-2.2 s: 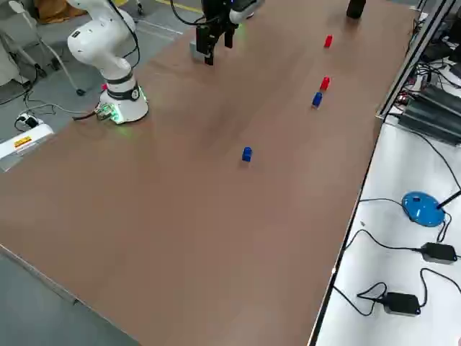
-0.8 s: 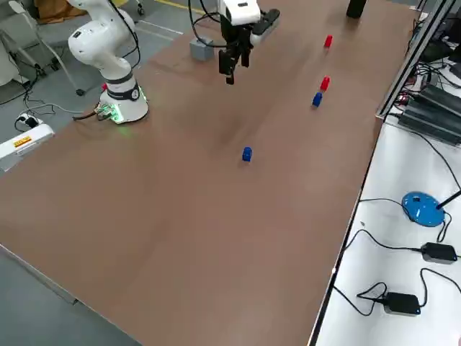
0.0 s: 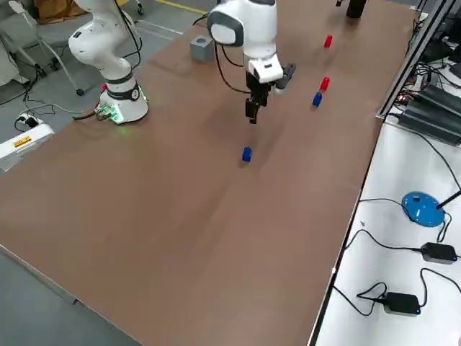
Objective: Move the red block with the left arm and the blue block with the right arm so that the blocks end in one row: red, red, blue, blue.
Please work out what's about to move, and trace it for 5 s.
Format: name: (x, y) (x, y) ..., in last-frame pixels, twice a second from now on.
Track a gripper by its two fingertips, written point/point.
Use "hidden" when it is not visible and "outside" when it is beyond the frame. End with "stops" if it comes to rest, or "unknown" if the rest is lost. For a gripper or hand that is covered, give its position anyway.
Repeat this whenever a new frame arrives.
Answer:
blue block: (247, 154) (247, 154) (247, 154) (247, 154) (247, 154) (247, 154) (247, 154) (247, 154) (249, 153) (254, 150) (261, 144)
red block: (328, 41) (328, 41) (328, 41) (328, 41) (329, 41) (329, 42) (330, 46) (331, 50) (332, 55) (332, 59) (331, 62)
left gripper: (253, 123)/(263, 105) (250, 136)/(260, 118) (248, 148)/(256, 132) (246, 160)/(253, 145) (246, 158)/(251, 148) (246, 156)/(249, 150) (245, 155)/(249, 150) (245, 155)/(249, 150) (247, 153)/(251, 149) (251, 149)/(257, 146) (258, 143)/(264, 140)
right gripper: (338, 6)/(341, 0) (334, 18)/(337, 11) (331, 30)/(334, 23) (328, 42)/(331, 34) (329, 41)/(331, 35) (330, 40)/(332, 37) (331, 45)/(332, 41) (332, 49)/(333, 45) (332, 53)/(333, 50) (332, 58)/(333, 54) (331, 61)/(333, 57)

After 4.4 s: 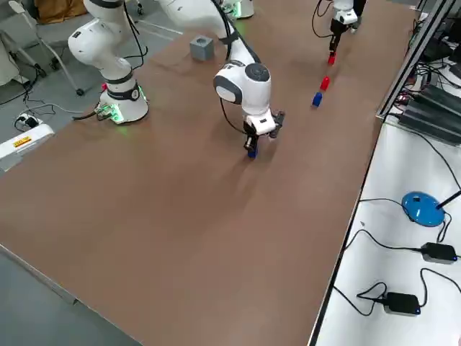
blue block: (253, 151) (260, 145) (267, 140) (274, 134) (281, 127) (287, 124) (294, 121) (298, 117) (301, 115) stops
red block: (332, 58) (331, 62) (330, 65) (330, 68) stops
left gripper: (250, 150)/(256, 147) (257, 144)/(263, 142) (264, 139)/(270, 136) (271, 133)/(277, 130) (278, 125)/(284, 123) (284, 122)/(290, 120) (290, 119)/(296, 117) (295, 115)/(302, 113) (298, 113)/(305, 110) (298, 114)/(307, 107) (297, 114)/(309, 104)
right gripper: (332, 57)/(333, 53) (331, 60)/(333, 56) (330, 63)/(332, 59) (330, 66)/(331, 62) (330, 68)/(331, 64) (333, 61)/(337, 55) (336, 55)/(342, 47) (343, 34)/(350, 26) outside outside outside

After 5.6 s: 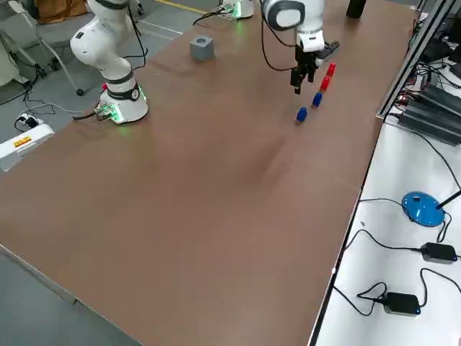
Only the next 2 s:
left gripper: (297, 94)/(310, 82) (273, 86)/(287, 72) (248, 78)/(263, 63) (230, 69)/(247, 53) (225, 64)/(243, 46)

